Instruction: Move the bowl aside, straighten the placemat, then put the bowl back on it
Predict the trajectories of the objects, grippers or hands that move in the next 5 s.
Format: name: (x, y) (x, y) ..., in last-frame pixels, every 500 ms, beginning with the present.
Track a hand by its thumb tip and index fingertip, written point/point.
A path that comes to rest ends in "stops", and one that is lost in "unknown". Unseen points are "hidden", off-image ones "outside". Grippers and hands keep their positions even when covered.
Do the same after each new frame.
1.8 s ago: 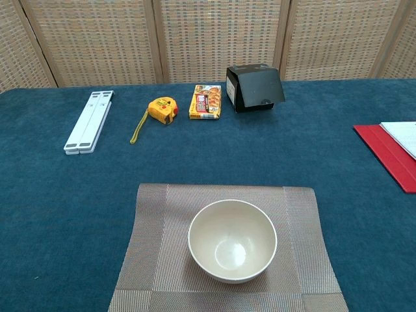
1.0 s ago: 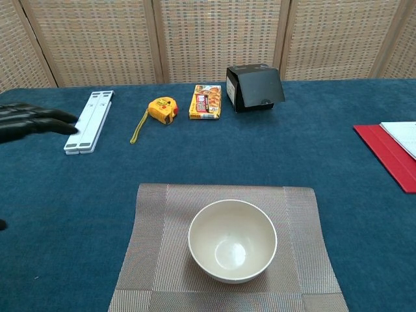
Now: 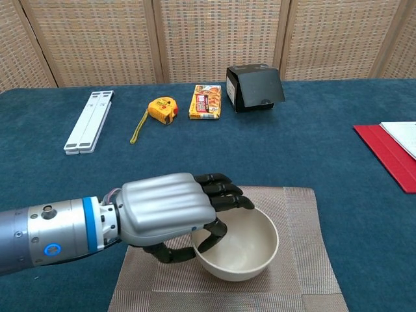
beige bowl: (235, 242) (215, 154) (114, 108) (52, 120) (33, 133) stops
left robot hand: (194, 252)/(200, 250) (180, 169)/(187, 161) (92, 124)/(98, 109) (35, 134)/(39, 118) (10, 133)/(24, 83) (38, 199)/(73, 148) (55, 284)/(103, 250) (81, 311)/(124, 287) (92, 311)/(138, 296) (105, 311)/(151, 304) (121, 311)/(148, 305)

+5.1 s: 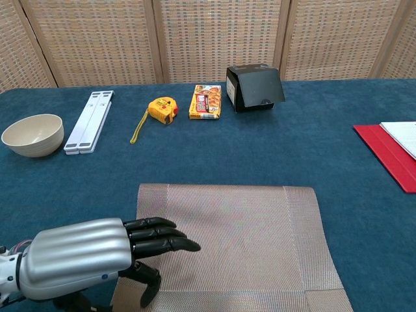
brown woven placemat: (229, 252) (235, 247) (234, 230) (228, 211) (224, 219) stops
left robot hand: (124, 311)/(143, 306) (145, 278)/(152, 274) (184, 145)/(186, 138) (170, 102)/(170, 93) (162, 99)/(163, 47) (91, 89)/(96, 17) outside outside outside outside outside
right robot hand: outside outside outside outside outside outside outside outside (394, 308)/(300, 251) (347, 303)/(260, 260) (358, 308)/(272, 266)

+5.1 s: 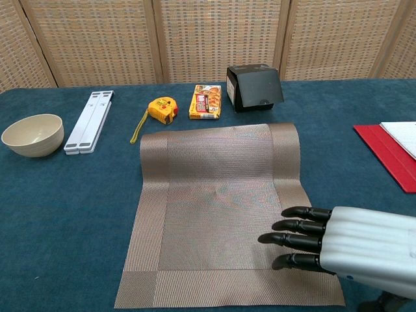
brown woven placemat: (224, 220) (224, 220) (221, 216) (239, 225) (280, 223) (309, 202) (307, 193) stops
left robot hand: outside outside outside outside outside outside outside (73, 181)/(132, 107) (106, 206)/(170, 139) (151, 235)/(214, 182) (172, 240)/(233, 194)
right robot hand: (359, 308)/(274, 267) (344, 300)/(266, 259) (323, 270)/(271, 251) (326, 252)/(318, 257) (375, 234)/(366, 238) (384, 165)/(374, 165) (364, 131)/(354, 132) outside outside outside outside

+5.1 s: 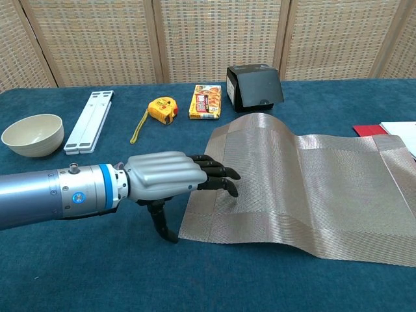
brown woven placemat: (304, 193) (308, 190) (313, 188) (311, 189) (298, 196) (267, 220) (251, 233) stops
left robot hand: (176, 240)/(236, 195) (194, 230)/(240, 200) (210, 212)/(227, 205) (206, 205)/(212, 203) (175, 211)/(181, 208) (124, 249)/(131, 247) (92, 287)/(119, 271) (61, 260)/(111, 214) (23, 160)/(57, 94) (7, 151)/(18, 103) (19, 155)/(26, 136)

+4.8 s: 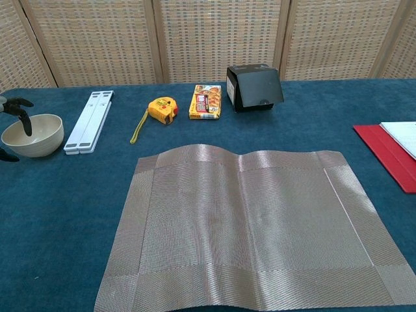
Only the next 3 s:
beige bowl: (32, 135) (34, 130) (117, 135) (196, 165) (228, 201) (239, 207) (239, 207)
left robot hand: (18, 159)/(29, 135) (22, 149)/(21, 139) (95, 156)/(95, 148) (163, 185)/(165, 179) (192, 216)/(195, 211) (182, 225)/(252, 168) (139, 148)/(198, 73)

